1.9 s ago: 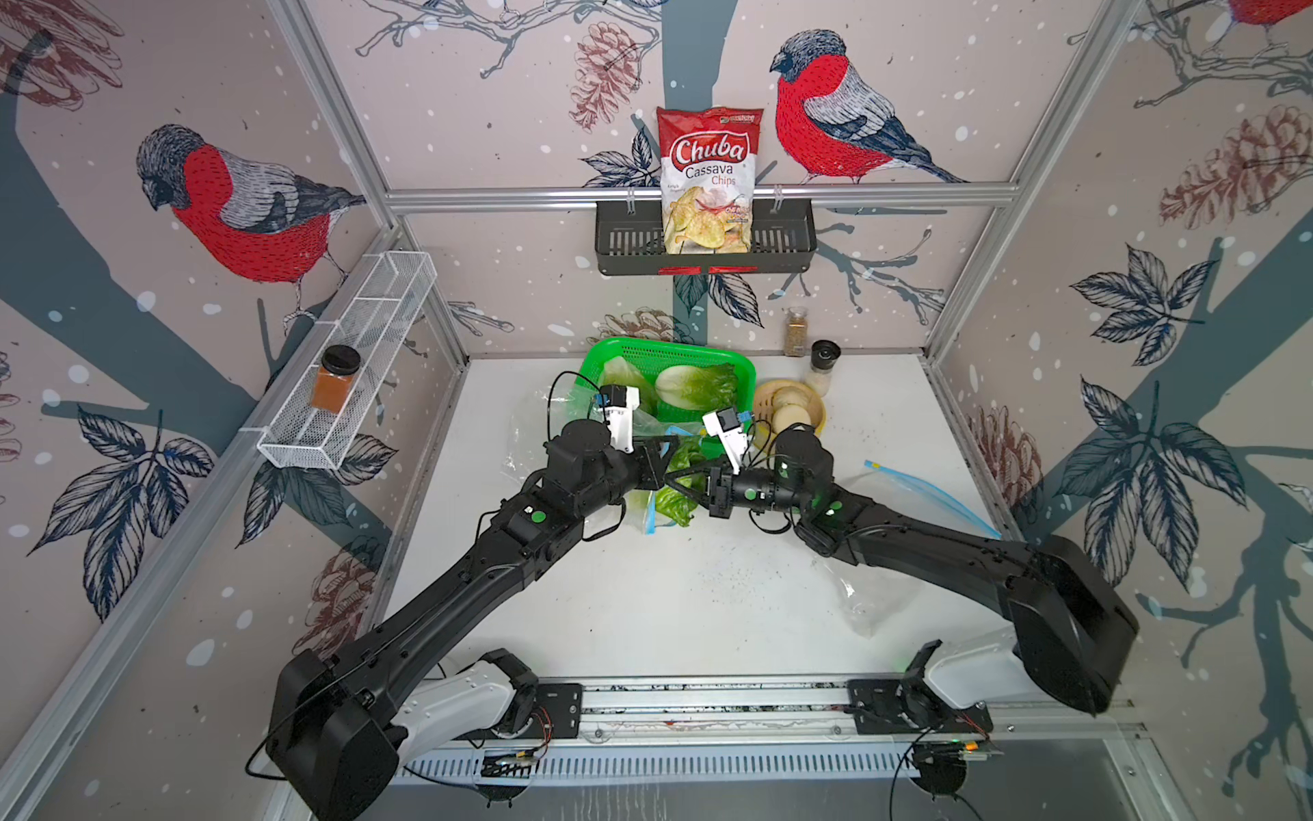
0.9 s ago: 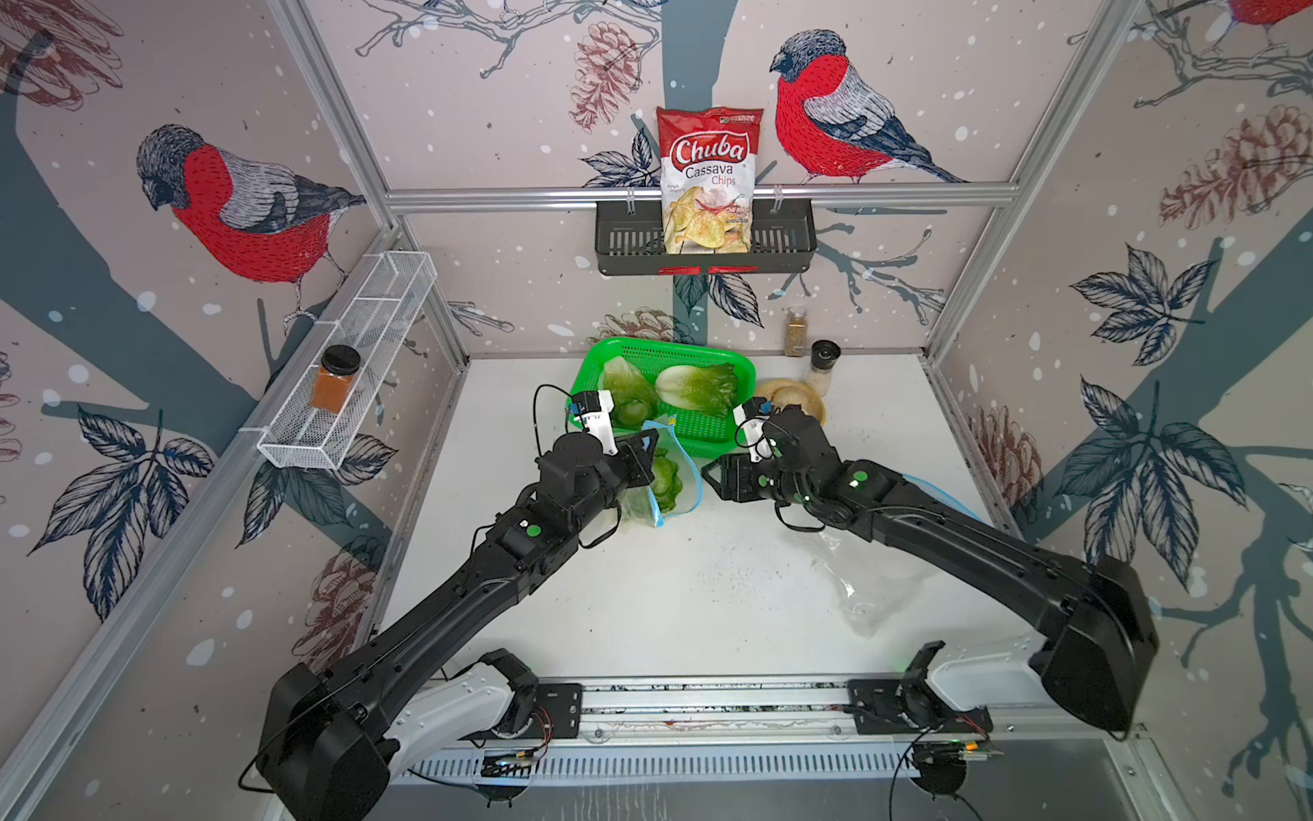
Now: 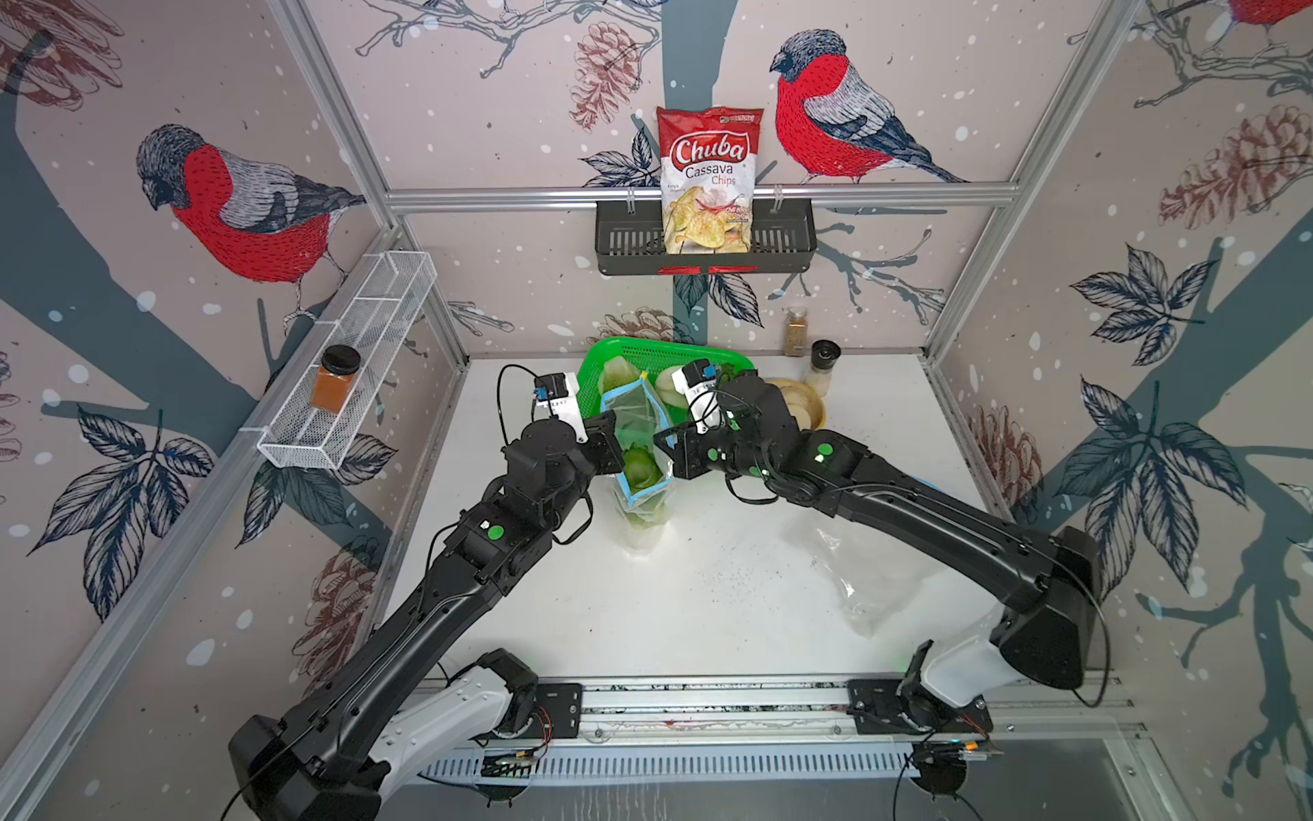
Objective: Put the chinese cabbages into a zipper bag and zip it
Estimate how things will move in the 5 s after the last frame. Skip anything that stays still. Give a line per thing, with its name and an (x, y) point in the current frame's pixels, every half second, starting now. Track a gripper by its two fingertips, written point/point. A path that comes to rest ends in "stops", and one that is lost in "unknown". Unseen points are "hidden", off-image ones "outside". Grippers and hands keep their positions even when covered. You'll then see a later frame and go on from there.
clear zipper bag with white label: (640, 462) (609, 461) (596, 474) (603, 474) stops
chinese cabbage: (642, 488) (609, 485) (589, 495) stops
chinese cabbage: (695, 388) (695, 388) (695, 388) (695, 388) (695, 388) (692, 388) (696, 387) (696, 396) (689, 421) (681, 447) (658, 472)
robot's left gripper: (611, 414)/(612, 414) (577, 399)/(578, 399) (604, 426)/(606, 425) (603, 426)/(604, 426) (607, 429)/(608, 429) (607, 428)/(608, 428) (607, 428)/(609, 428) (610, 431)/(611, 431) (619, 436)/(620, 436) stops
robot's right gripper: (654, 440)/(656, 439) (615, 423)/(619, 421) (628, 428)/(644, 424) (706, 392)/(738, 396) (701, 380)/(734, 388) (690, 392)/(720, 400) (691, 390)/(711, 395) (703, 382)/(706, 383) (720, 390)/(723, 390) (700, 459)/(703, 456) (670, 502)/(673, 499)

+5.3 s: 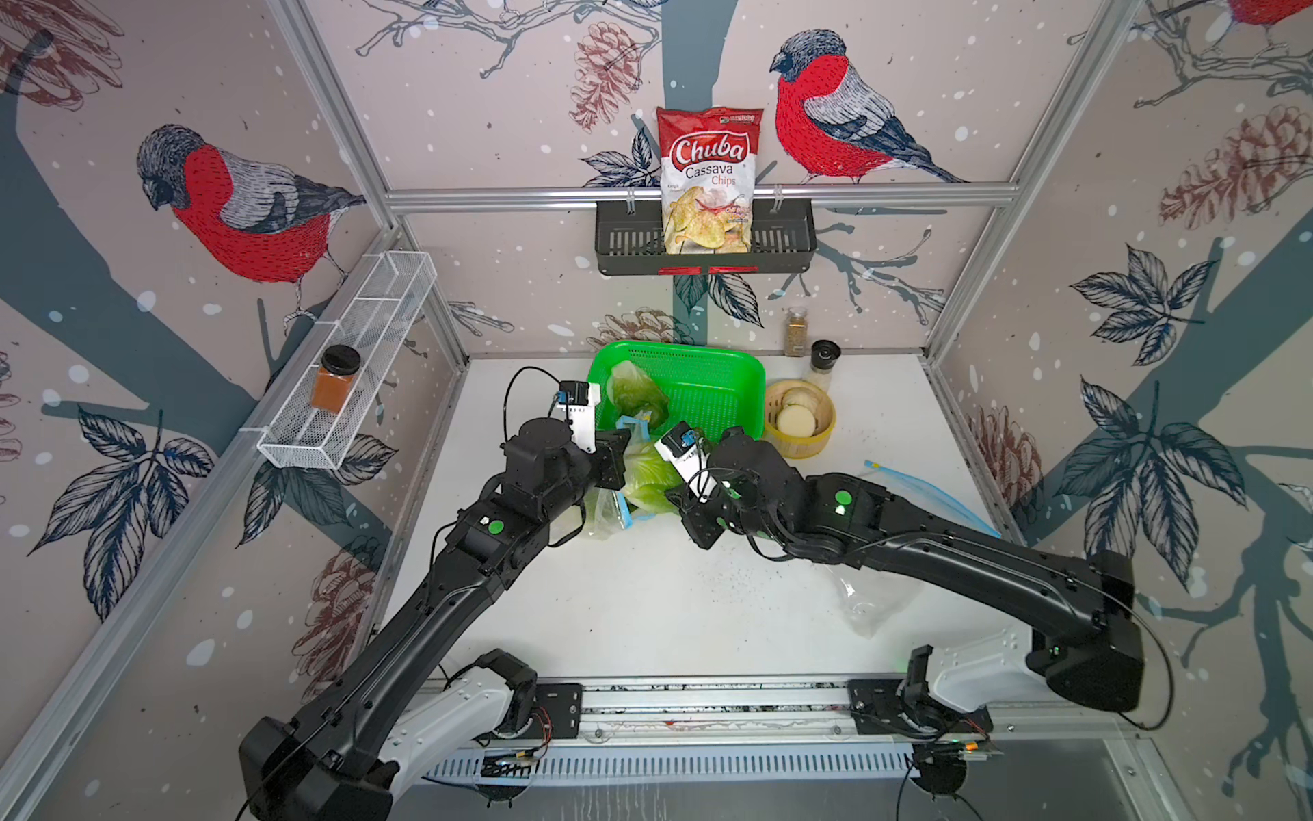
clear zipper bag with white label: (613, 478) (616, 479) (621, 482) (620, 484) (621, 482) (622, 480) (622, 480) (624, 478) (633, 472) (643, 467) (638, 461)
chinese cabbage: (603, 499) (603, 499) (607, 499) (607, 500) (607, 500) (607, 499) (607, 499) (609, 499) (620, 499) (631, 499) (630, 494)
robot's left gripper: (628, 433)/(629, 433) (634, 434)/(635, 434) (645, 442)/(646, 442) (646, 441)/(647, 441) (630, 430)/(631, 430) (627, 429)/(628, 429) (626, 430)/(627, 430) (621, 427)/(622, 427) (606, 411)/(607, 411) (620, 414)/(621, 414) (591, 415)/(623, 412)
robot's right gripper: (669, 493)/(672, 490) (665, 496)/(668, 493) (655, 504)/(657, 500) (636, 516)/(642, 502) (681, 491)/(702, 468) (696, 486)/(710, 485) (674, 497)/(682, 498) (668, 474)/(669, 474) (669, 441)/(670, 441) (678, 433)/(678, 433) (674, 426)/(675, 426)

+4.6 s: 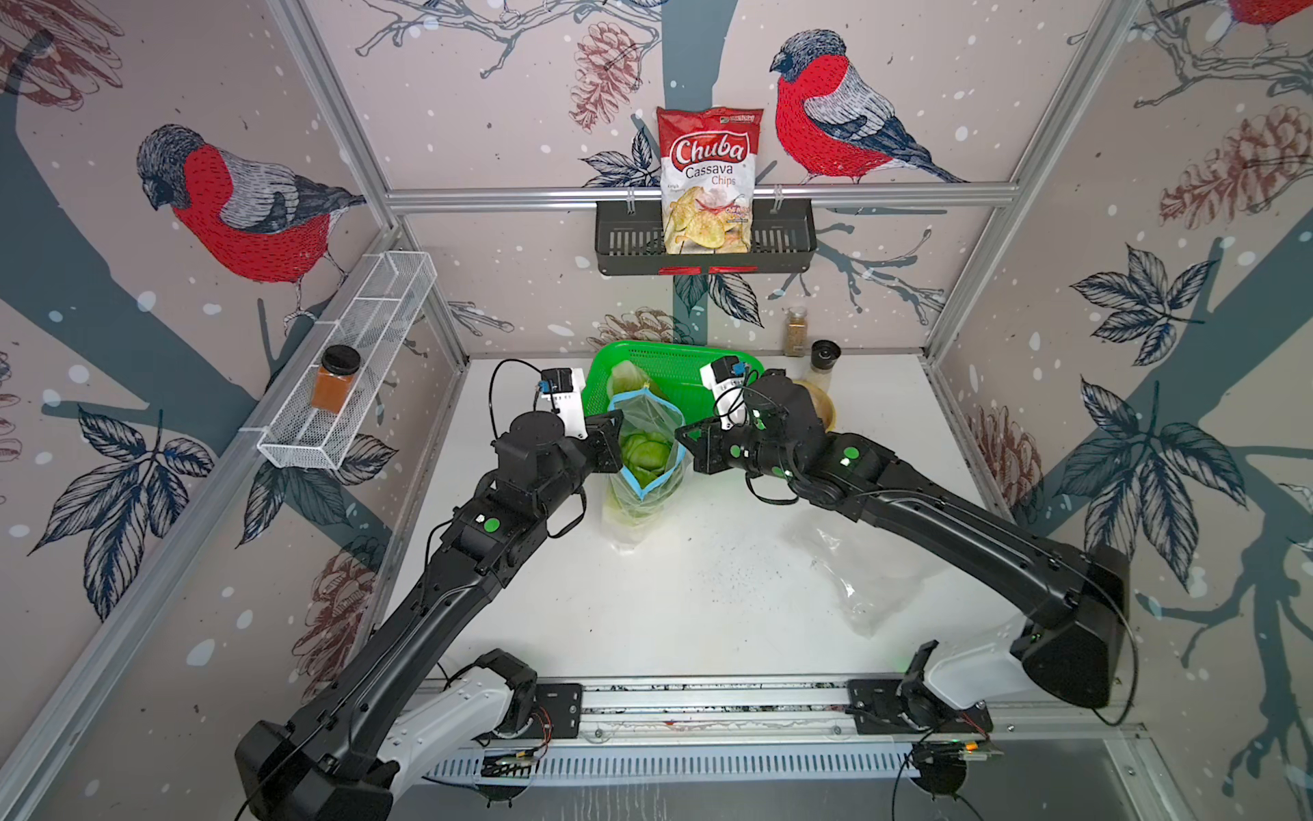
clear zipper bag with white label: (644, 466) (637, 461) (633, 458) (665, 464) (681, 460) (683, 464) stops
chinese cabbage: (632, 499) (630, 494) (630, 489) (665, 495) (683, 488) (689, 491) (691, 491) stops
chinese cabbage: (644, 462) (639, 458) (633, 456) (654, 466) (667, 462) (671, 466) stops
robot's left gripper: (619, 414)/(622, 414) (591, 419)/(625, 417) (608, 424)/(624, 424) (639, 413)/(641, 413) (663, 411)/(664, 412) (674, 414)/(675, 414) (674, 414)/(675, 415) (675, 412)/(676, 412) (673, 410)/(674, 411) (651, 395)/(672, 414) (670, 390)/(689, 418)
robot's right gripper: (678, 432)/(679, 432) (673, 425)/(674, 424) (658, 426)/(659, 426) (652, 439)/(660, 437) (722, 405)/(749, 395) (753, 421)/(771, 407) (724, 444)/(732, 426) (718, 433)/(724, 420) stops

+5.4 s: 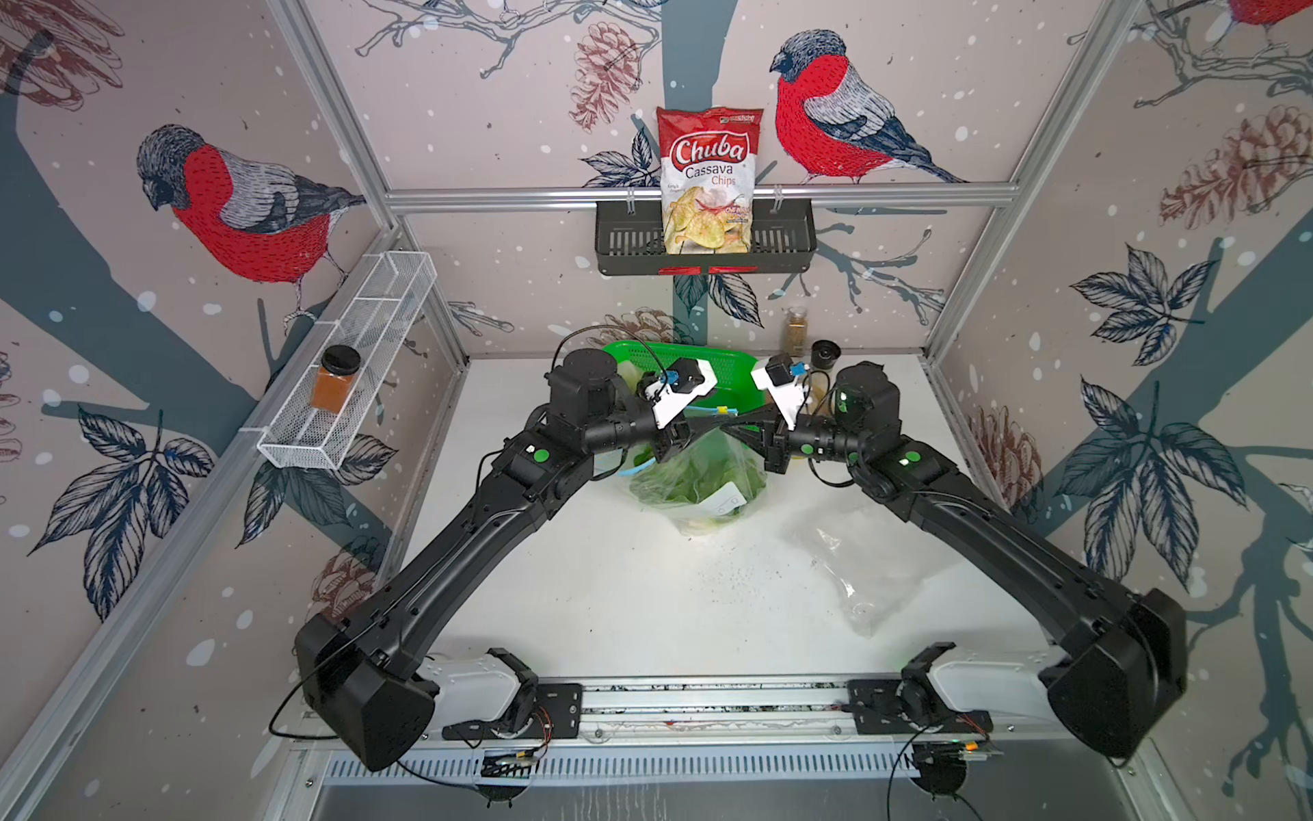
clear zipper bag with white label: (691, 470) (695, 470) (695, 470) (697, 468) (697, 468) (697, 466) (696, 465) (697, 463) (702, 459) (708, 450) (710, 445)
chinese cabbage: (679, 474) (683, 474) (683, 474) (685, 472) (685, 472) (683, 472) (682, 472) (682, 471) (687, 465) (694, 454) (694, 450)
robot's left gripper: (716, 392)/(727, 417) (729, 403)/(732, 414) (727, 398)/(732, 411) (731, 405)/(732, 409) (725, 404)/(727, 407) (721, 401)/(722, 405) (718, 405)/(720, 408) (706, 406)/(708, 409) (684, 415)/(686, 418) (652, 434)/(654, 436) (622, 448)/(625, 450)
robot's right gripper: (721, 424)/(722, 424) (725, 422)/(725, 421) (726, 422)/(726, 421) (725, 421)/(726, 421) (727, 420)/(730, 414) (724, 411)/(725, 408) (726, 408)/(726, 408) (729, 404)/(729, 403) (742, 392)/(743, 391) (757, 380)/(757, 380) (759, 373)/(760, 372)

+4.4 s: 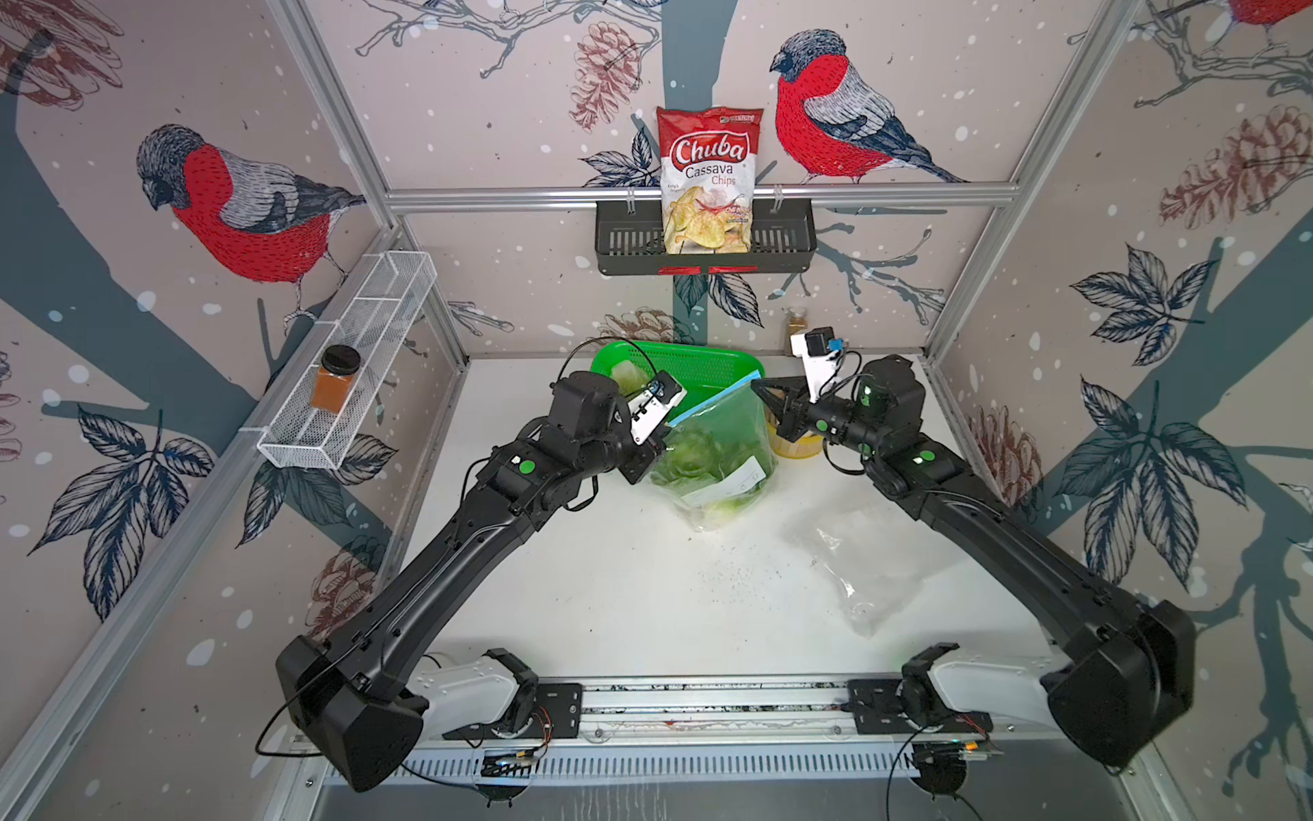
clear zipper bag with white label: (708, 452) (710, 447) (712, 442) (714, 437) (711, 440) (708, 443) (651, 441) (549, 437) (520, 439) (514, 446) (493, 447)
chinese cabbage: (722, 476) (724, 474) (725, 472) (726, 470) (725, 470) (724, 470) (666, 472) hidden hidden (502, 456) (484, 459)
chinese cabbage: (693, 456) (694, 451) (695, 446) (695, 441) (693, 443) (690, 445) (632, 450) hidden hidden (487, 429) (469, 431)
robot's left gripper: (663, 427)/(665, 429) (625, 445)/(628, 447) (618, 444)/(630, 453) (647, 406)/(664, 421) (676, 381)/(692, 397) (690, 403)/(691, 404) (646, 407)/(647, 408) (499, 380)/(500, 380) (576, 426)/(576, 426) (543, 435)/(544, 435) (556, 421)/(588, 412)
robot's right gripper: (754, 383)/(755, 382) (759, 376)/(759, 375) (760, 371)/(760, 371) (750, 373)/(750, 373) (741, 377)/(742, 377) (739, 380)/(739, 379) (720, 387)/(754, 367) (729, 398)/(766, 385) (749, 401)/(786, 396) (772, 397)/(810, 400) (814, 415)/(858, 430)

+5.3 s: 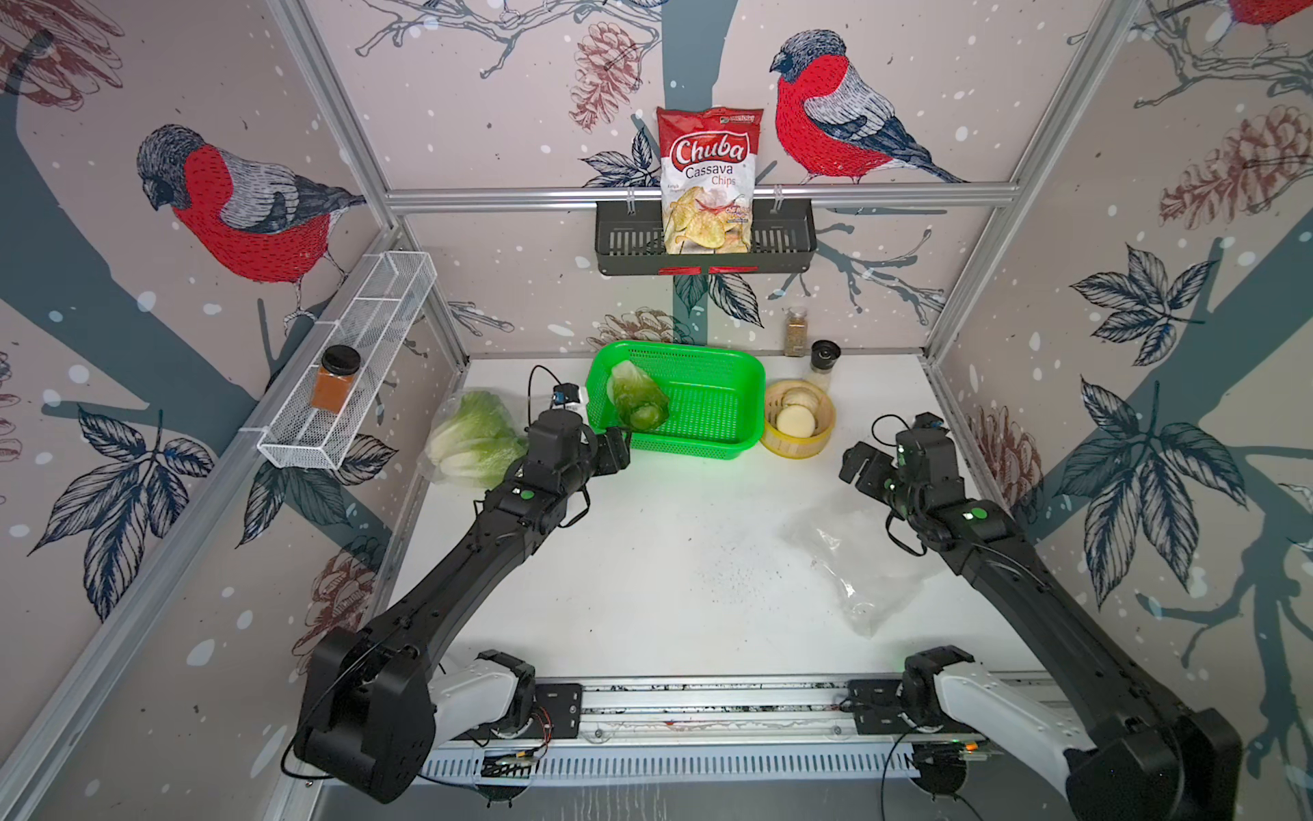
clear zipper bag with blue strip: (888, 544) (873, 542) (774, 527) (764, 525) (757, 525) (742, 525) (723, 524) (697, 508) (669, 491) (657, 476) (646, 461)
robot's left gripper: (593, 437)/(627, 431) (628, 459)/(662, 458) (615, 451)/(650, 451) (650, 470)/(684, 473) (680, 479)/(713, 484) (676, 477)/(710, 481) (672, 475)/(706, 478) (668, 469)/(703, 471) (658, 439)/(696, 442) (636, 422)/(673, 423) (641, 437)/(657, 437)
robot's right gripper: (847, 454)/(895, 478) (800, 510)/(845, 533) (686, 480)/(723, 499) (858, 473)/(895, 510) (858, 513)/(872, 535) (819, 525)/(830, 540) (800, 535)/(804, 540) (778, 500)/(778, 500) (714, 461)/(715, 460) (681, 432)/(682, 432) (675, 432)/(676, 432)

